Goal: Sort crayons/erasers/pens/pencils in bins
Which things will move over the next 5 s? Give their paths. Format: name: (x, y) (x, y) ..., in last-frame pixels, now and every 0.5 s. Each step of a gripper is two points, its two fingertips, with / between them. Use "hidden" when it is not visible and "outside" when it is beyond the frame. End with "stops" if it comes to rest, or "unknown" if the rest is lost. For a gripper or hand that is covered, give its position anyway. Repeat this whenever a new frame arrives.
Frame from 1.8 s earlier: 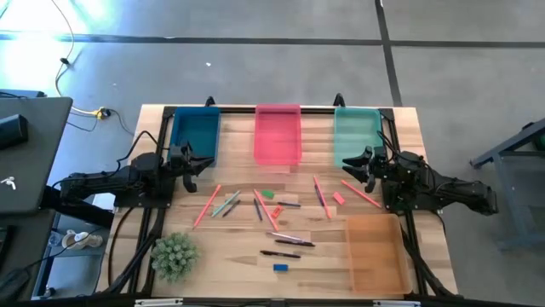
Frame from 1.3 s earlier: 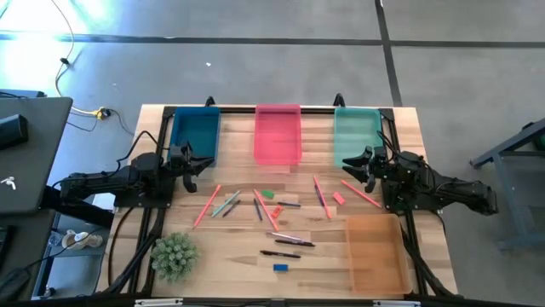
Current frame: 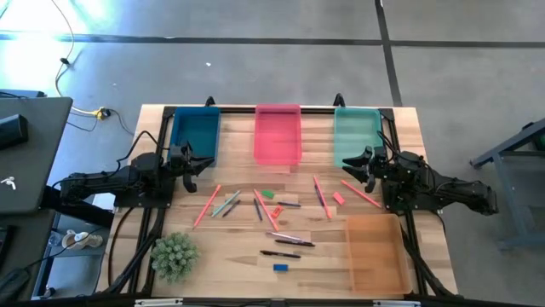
robot's left gripper: (215, 159)/(215, 160) (215, 159)/(215, 160) (216, 160)/(216, 162) (217, 161)/(217, 165) (209, 144)/(208, 148) (218, 159)/(221, 163) (223, 188)/(226, 192) (223, 199)/(228, 203) (220, 204)/(225, 208) (216, 205)/(222, 209) (215, 207)/(220, 211)

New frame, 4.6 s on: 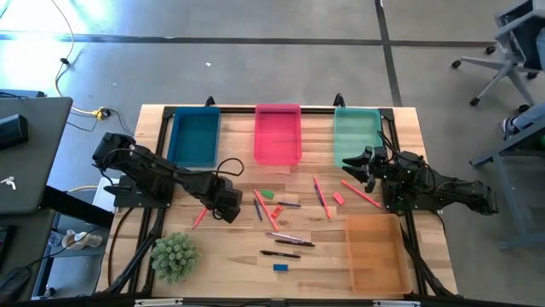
light blue pen: hidden hidden hidden hidden hidden (223, 150) (207, 121) (206, 130) (206, 138) (206, 143) (207, 144)
robot's left gripper: (216, 206)/(221, 210) (215, 207)/(220, 211) (216, 208)/(219, 211) (217, 209)/(219, 210) (224, 200)/(226, 201) (221, 148)/(222, 149) (200, 133)/(202, 133) (200, 140)/(202, 141) (200, 147)/(202, 147) (202, 149)/(203, 150) (200, 149)/(205, 151)

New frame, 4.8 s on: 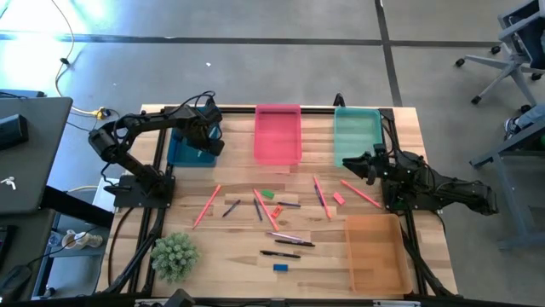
pink pencil: (361, 194) (361, 194) (361, 194) (361, 194) (361, 194) (361, 194) (361, 194) (360, 194) (355, 197) (357, 194) (351, 178)
robot's left gripper: (201, 149)/(204, 150) (201, 149)/(207, 152) (208, 130)/(215, 133) (216, 132)/(221, 136) (221, 150)/(225, 155) stops
robot's right gripper: (342, 163)/(342, 161) (347, 157)/(346, 155) (356, 159)/(358, 156) (354, 173)/(359, 169) (347, 180)/(352, 176) (343, 184)/(349, 179) (342, 186)/(349, 182) (342, 187)/(347, 184) (345, 186)/(345, 186) (344, 180)/(345, 180) (338, 164)/(339, 164)

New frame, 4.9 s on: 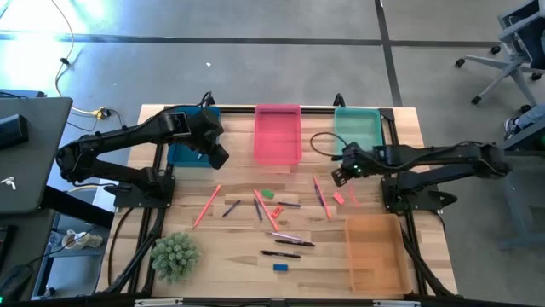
pink pencil: (351, 184) (351, 155) (353, 133) (360, 135) (361, 139) (362, 143) (360, 145) stops
robot's left gripper: (220, 149)/(225, 154) (220, 149)/(225, 154) (220, 149)/(225, 154) (220, 149)/(225, 154) (220, 149)/(225, 154) (220, 148)/(225, 153) (220, 148)/(225, 154) (219, 153)/(227, 159) (221, 163)/(229, 170) (223, 179)/(231, 186) (224, 193)/(232, 201)
robot's right gripper: (338, 169)/(339, 169) (340, 140)/(340, 140) (356, 113)/(357, 113) (356, 121)/(356, 121) (356, 124)/(356, 124) (354, 129)/(355, 128) (352, 131)/(357, 128) (351, 128)/(356, 126) (348, 113)/(353, 110) (347, 118)/(352, 116) (347, 124)/(352, 121)

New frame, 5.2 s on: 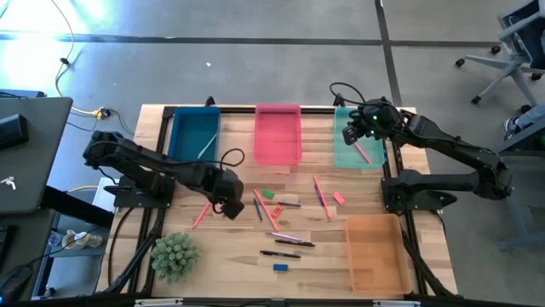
purple crayon: hidden hidden hidden hidden hidden (252, 182) (261, 160) (270, 137) (275, 125) hidden hidden
robot's left gripper: (223, 199)/(231, 206) (225, 205)/(234, 212) (226, 207)/(235, 214) (230, 209)/(234, 212) (233, 211)/(234, 211) (244, 197)/(244, 197) (263, 160)/(263, 160) (270, 133)/(270, 133) (274, 126)/(274, 127) (273, 133)/(274, 133) (271, 135)/(272, 135)

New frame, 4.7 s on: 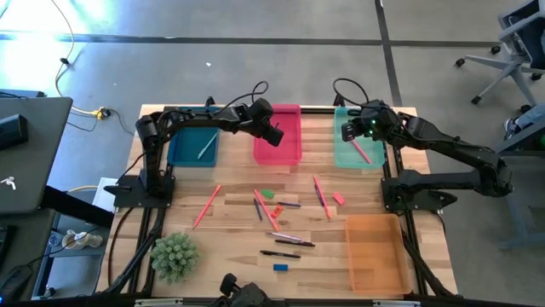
purple crayon: hidden hidden (274, 140) (272, 138) (266, 136) (262, 134) stops
robot's left gripper: (272, 134)/(273, 134) (270, 134)/(273, 136) (269, 128)/(272, 130) (258, 123)/(261, 125) (242, 141)/(245, 144) (239, 141)/(241, 145) stops
robot's right gripper: (348, 121)/(354, 119) (340, 140)/(345, 138) (346, 161)/(351, 158) (343, 178)/(351, 173) (339, 198)/(346, 190) (337, 204)/(343, 196) (336, 206)/(342, 198) (339, 202)/(342, 199) (340, 198)/(342, 196) (347, 211)/(348, 209) (365, 231)/(367, 229)

